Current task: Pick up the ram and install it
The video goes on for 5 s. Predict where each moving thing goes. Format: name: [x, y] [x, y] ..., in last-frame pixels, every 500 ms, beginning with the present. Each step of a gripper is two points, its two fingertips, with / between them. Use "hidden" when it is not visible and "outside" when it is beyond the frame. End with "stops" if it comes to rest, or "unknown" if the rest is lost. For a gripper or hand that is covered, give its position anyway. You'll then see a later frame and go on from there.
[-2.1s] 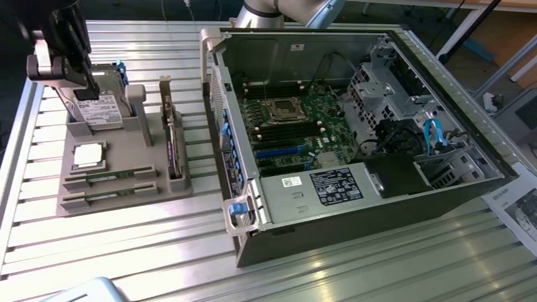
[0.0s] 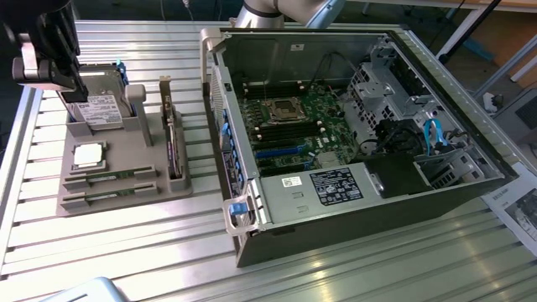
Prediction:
black robot gripper: [76, 102]/[77, 91] [79, 112]/[81, 102] [81, 120]/[83, 110] [82, 126]/[84, 116] [83, 129]/[85, 119] [85, 133]/[87, 123] [87, 138]/[89, 128] [89, 142]/[91, 132] stops

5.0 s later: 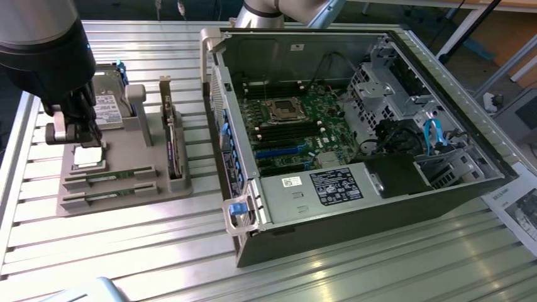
black robot gripper: [91, 146]/[92, 136] [92, 150]/[94, 140] [94, 154]/[96, 144] [96, 159]/[98, 148] [98, 163]/[99, 153] [99, 167]/[101, 157] [101, 171]/[102, 161] [103, 175]/[104, 165] stops

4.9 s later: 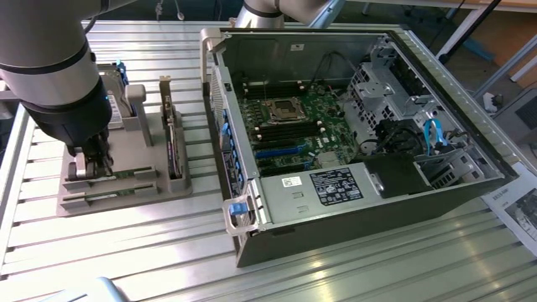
black robot gripper: [103, 176]/[104, 166] [104, 179]/[105, 170] [105, 183]/[106, 173] [107, 186]/[107, 177] [107, 189]/[108, 180] [108, 191]/[109, 182] [109, 193]/[110, 184] [110, 195]/[111, 185] [112, 194]/[113, 185] stops

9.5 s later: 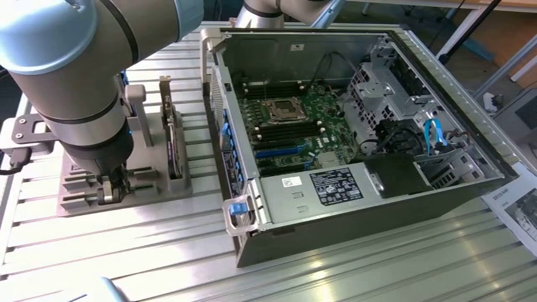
green RAM stick: [110, 194] [109, 192] [108, 191] [107, 189] [106, 187] [104, 185] [101, 181] [96, 176] [94, 171] [90, 166] [86, 159]
black robot gripper: [120, 194]/[121, 190] [119, 192]/[120, 189] [118, 191]/[119, 187] [118, 189]/[118, 186] [117, 187]/[118, 184] [115, 185]/[116, 181] [113, 181]/[114, 177] [110, 175]/[111, 171] [108, 170]/[108, 166] [105, 164]/[106, 161] [102, 158]/[102, 154]

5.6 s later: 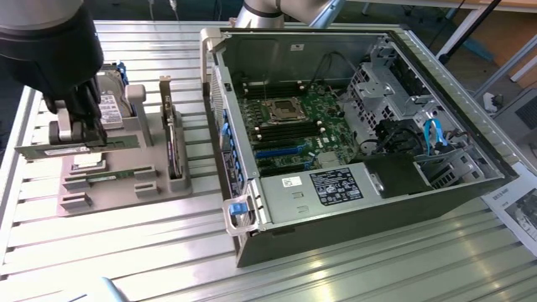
green RAM stick: [78, 147] [73, 141] [68, 134] [64, 128] [63, 127] [62, 126] [70, 125] [78, 125] [83, 124] [82, 122] [91, 121]
black robot gripper: [96, 145]/[96, 142] [92, 139]/[93, 135] [88, 131]/[89, 128] [85, 124]/[86, 121] [84, 123]/[85, 120] [83, 122]/[84, 119] [91, 122]/[92, 118] [98, 121]/[99, 118] [103, 121]/[104, 117] [102, 119]/[103, 116] [111, 118]/[112, 115]

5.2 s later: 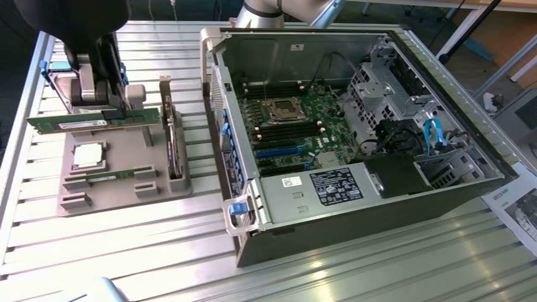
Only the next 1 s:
green RAM stick: [95, 121] [104, 120] [110, 120]
black robot gripper: [114, 117]/[115, 114] [123, 117]/[124, 114] [128, 117]/[129, 113]

